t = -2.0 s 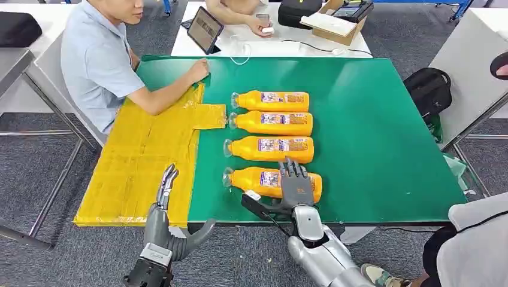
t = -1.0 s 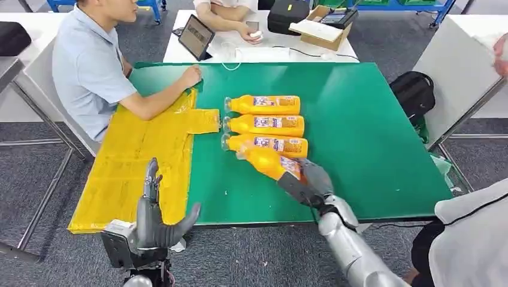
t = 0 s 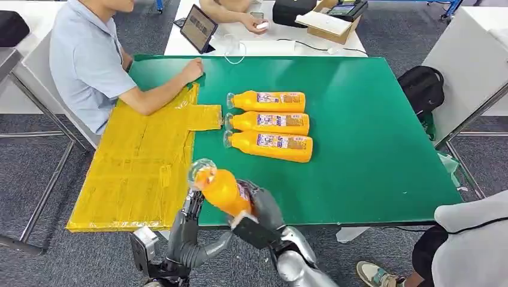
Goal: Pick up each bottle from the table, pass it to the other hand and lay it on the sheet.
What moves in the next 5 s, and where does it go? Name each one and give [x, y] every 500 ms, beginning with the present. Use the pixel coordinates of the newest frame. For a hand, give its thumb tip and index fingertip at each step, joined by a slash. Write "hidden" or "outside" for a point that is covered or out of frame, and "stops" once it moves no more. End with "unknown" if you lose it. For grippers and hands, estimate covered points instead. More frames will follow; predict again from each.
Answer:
orange detergent bottle: [225, 193] [203, 216] [197, 212] [154, 192] [149, 179] [163, 173] [170, 170] [169, 172] [169, 172] [169, 172] [168, 151]
orange detergent bottle: [271, 145] [271, 145] [271, 145] [271, 145] [271, 145] [271, 145] [271, 145] [272, 145] [284, 169] [287, 166] [282, 163]
left robot hand: [231, 233]/[198, 189] [222, 229]/[199, 178] [222, 218]/[205, 185] [178, 190]/[152, 180] [170, 183]/[150, 167] [183, 185]/[174, 155] [198, 183]/[191, 142] [164, 159]/[115, 127] [145, 173]/[78, 140] [162, 173]/[98, 136] [174, 177]/[115, 138]
right robot hand: [233, 217]/[239, 181] [216, 232]/[213, 197] [205, 239]/[206, 192] [191, 262]/[194, 198] [202, 257]/[211, 186] [217, 244]/[229, 174] [212, 246]/[221, 180] [236, 217]/[251, 166] [291, 187]/[310, 142] [298, 186]/[317, 147] [296, 186]/[312, 151]
seated man's hand: [197, 60]/[203, 71] [198, 59]/[205, 71] [198, 59]/[205, 71] [198, 59]/[205, 71] [198, 59]/[205, 71] [198, 60]/[205, 71] [202, 61]/[208, 72] [237, 124]/[240, 140] [249, 162]/[250, 173] [229, 152]/[228, 170] [220, 141]/[218, 157]
operator's left hand with red bracelet: outside outside outside outside outside [438, 82]/[404, 96] [502, 44]/[477, 60] outside outside outside outside
operator's right hand: outside outside outside outside outside outside outside [475, 33]/[461, 17] [424, 56]/[411, 44] [423, 65]/[410, 54] [433, 62]/[419, 56]

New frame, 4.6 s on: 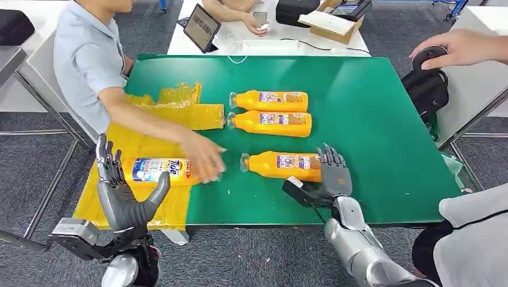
orange detergent bottle: [169, 172] [167, 146] [165, 119] [164, 93] stops
orange detergent bottle: [288, 166] [281, 163] [273, 160] [266, 157] [231, 170] [198, 189] [170, 203] [148, 199] [122, 193] [146, 187] [159, 178]
left robot hand: [166, 173]/[102, 136] [176, 178]/[118, 138] [185, 182]/[134, 141] [195, 187]/[150, 144] [209, 214]/[175, 172] [216, 225]/[190, 181] [205, 217]/[178, 175] [180, 211]/[145, 187] [153, 204]/[110, 197] [159, 202]/[140, 176] [174, 191]/[161, 158]
right robot hand: [300, 186]/[319, 148] [294, 186]/[310, 151] [289, 186]/[302, 154] [283, 186]/[293, 157] [249, 205]/[261, 169] [223, 224]/[229, 183] [216, 235]/[215, 193] [224, 236]/[229, 193] [241, 232]/[252, 191] [246, 225]/[253, 186] [245, 222]/[249, 184]
seated man's hand: [225, 150]/[223, 170] [219, 138]/[217, 154] [213, 127]/[211, 138] [206, 115]/[206, 122] stops
operator's left hand with red bracelet: outside outside outside outside outside outside outside outside outside [416, 125]/[389, 133] [423, 118]/[380, 130]
operator's right hand: [422, 67]/[410, 56] [436, 60]/[421, 57] [450, 54]/[431, 57] [464, 48]/[441, 57] outside outside outside outside [505, 86]/[501, 69] outside [498, 95]/[493, 78]
background person's hand: [265, 24]/[264, 33] [265, 21]/[265, 30] [265, 17]/[265, 26] [265, 14]/[266, 23] [261, 18]/[262, 27] [259, 20]/[260, 30] [259, 20]/[261, 31] [260, 20]/[261, 30] [262, 19]/[263, 29] [264, 23]/[262, 32] [260, 25]/[257, 36]

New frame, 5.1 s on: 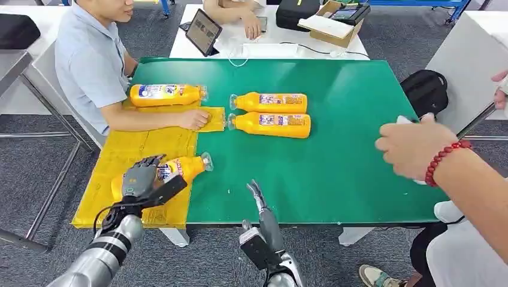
orange detergent bottle: [160, 176] [171, 176] [166, 175] [164, 176] [167, 138] [168, 114] [165, 110] stops
orange detergent bottle: [271, 124] [275, 125] [281, 166] [283, 174] [284, 170] [285, 166] [283, 162] [281, 154] [264, 143] [192, 195] [183, 196]
left robot hand: [176, 188]/[164, 155] [187, 181]/[167, 143] [150, 163]/[87, 140] [164, 178]/[92, 149] [178, 177]/[110, 145] [193, 176]/[131, 140] [205, 177]/[153, 136] [214, 181]/[168, 136] [213, 209]/[182, 173] [219, 219]/[184, 189] [209, 213]/[174, 189]
right robot hand: [245, 222]/[248, 184] [248, 222]/[252, 185] [255, 212]/[267, 170] [299, 193]/[316, 149] [299, 187]/[315, 147] [297, 182]/[311, 146] [293, 177]/[305, 148] [291, 172]/[307, 149] [258, 183]/[282, 160] [216, 225]/[220, 191] [213, 226]/[223, 186]
seated man's hand: [209, 115]/[208, 122] [237, 107]/[240, 121] [247, 157]/[244, 170] [242, 151]/[240, 168] [214, 122]/[215, 138] [198, 103]/[200, 116] [199, 110]/[199, 119] [198, 133]/[195, 140] stops
operator's left hand with red bracelet: [429, 116]/[383, 130] [503, 59]/[477, 87] outside outside outside outside outside outside outside outside outside
operator's right hand: [498, 95]/[493, 78] [498, 70]/[491, 56] [447, 37]/[432, 23] [422, 52]/[409, 39] [405, 72]/[391, 59] [387, 92]/[374, 79] [395, 93]/[380, 84] [444, 61]/[418, 66] [502, 91]/[488, 103] outside outside
background person's hand: [260, 25]/[256, 37] [260, 24]/[257, 36] [258, 17]/[255, 29] [260, 17]/[256, 29] [259, 17]/[255, 29] [258, 17]/[254, 29] [257, 18]/[254, 30] [256, 19]/[252, 31] [257, 15]/[253, 27] [256, 19]/[254, 32] [257, 18]/[255, 31]

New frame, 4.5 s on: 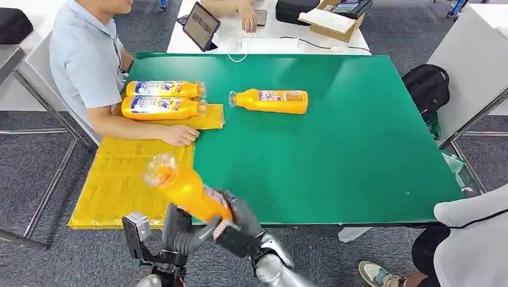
orange detergent bottle: [192, 195] [183, 196] [173, 197] [164, 193] [157, 182] [158, 174] [167, 174] [178, 182] [176, 182] [176, 180] [175, 161]
orange detergent bottle: [270, 101] [270, 101] [270, 101] [270, 101] [270, 101] [270, 101] [270, 101] [274, 101] [291, 145] [285, 165] [284, 167]
left robot hand: [219, 219]/[184, 189] [209, 213]/[174, 189] [198, 208]/[165, 190] [187, 202]/[158, 183] [174, 194]/[158, 166] [175, 185]/[164, 151] [179, 191]/[176, 144] [181, 165]/[161, 113] [155, 143]/[111, 82] [162, 162]/[110, 102] [176, 163]/[121, 105]
right robot hand: [216, 225]/[220, 191] [213, 226]/[223, 186] [211, 226]/[226, 181] [221, 223]/[236, 175] [250, 214]/[258, 168] [260, 210]/[265, 166] [260, 211]/[266, 168] [266, 212]/[276, 164] [289, 189]/[310, 145] [309, 183]/[328, 142] [307, 186]/[313, 146]
seated man's hand: [198, 132]/[196, 139] [198, 132]/[196, 139] [198, 132]/[196, 139] [198, 132]/[196, 139] [198, 132]/[196, 139] [197, 132]/[196, 140] [199, 132]/[197, 140] [247, 94]/[240, 107] [259, 153]/[257, 168] [241, 162]/[243, 181] [235, 151]/[234, 173]
operator's left hand with red bracelet: outside outside outside outside [407, 111]/[379, 118] [427, 106]/[397, 114] [502, 52]/[483, 60] outside outside outside outside
operator's right hand: outside outside outside outside outside [503, 63]/[497, 87] outside [503, 6]/[492, 16] [459, 9]/[446, 2] [416, 54]/[397, 41] [399, 85]/[377, 72]

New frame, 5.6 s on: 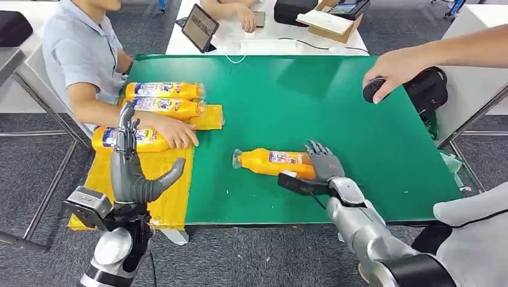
orange detergent bottle: [138, 139] [149, 132] [150, 129] stops
orange detergent bottle: [282, 163] [288, 157] [266, 155] [232, 164] [203, 180] [173, 197] [159, 187] [153, 178] [160, 170] [169, 168] [171, 170]
left robot hand: [183, 159]/[130, 103] [186, 161]/[134, 106] [192, 184]/[149, 135] [198, 201]/[164, 160] [202, 205]/[175, 171] [206, 209]/[187, 182] [185, 202]/[152, 178] [173, 193]/[139, 170] [174, 183]/[155, 154] [177, 184]/[168, 144] [190, 175]/[161, 135]
right robot hand: [298, 178]/[307, 145] [303, 174]/[314, 150] [279, 183]/[293, 155] [247, 200]/[258, 164] [224, 219]/[227, 174] [200, 237]/[195, 185] [241, 230]/[253, 177] [270, 221]/[290, 170] [281, 212]/[296, 165] [280, 212]/[294, 167] [274, 214]/[292, 167]
seated man's hand: [194, 127]/[198, 144] [177, 83]/[181, 96] [156, 59]/[161, 69] [153, 59]/[158, 69] [154, 59]/[159, 68] [155, 59]/[160, 67] [155, 59]/[160, 67] stops
operator's left hand with red bracelet: outside outside outside outside outside outside outside [468, 107]/[445, 116] [398, 99]/[374, 107] [451, 80]/[406, 91] outside
operator's right hand: [375, 101]/[364, 85] [408, 85]/[391, 78] [474, 77]/[455, 86] outside outside outside outside outside outside outside outside

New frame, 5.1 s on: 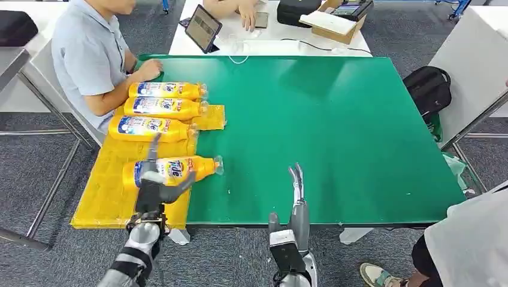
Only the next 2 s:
left robot hand: [194, 173]/[159, 133] [192, 180]/[145, 148] [200, 203]/[158, 170] [212, 214]/[173, 173] [216, 220]/[179, 175]
right robot hand: [273, 214]/[291, 167] [271, 203]/[304, 164] [288, 206]/[309, 176] [274, 213]/[307, 184] [265, 220]/[307, 186]
seated man's hand: [157, 61]/[162, 70] [193, 40]/[199, 45] [211, 36]/[218, 38] [212, 35]/[218, 32] [212, 36]/[218, 33]

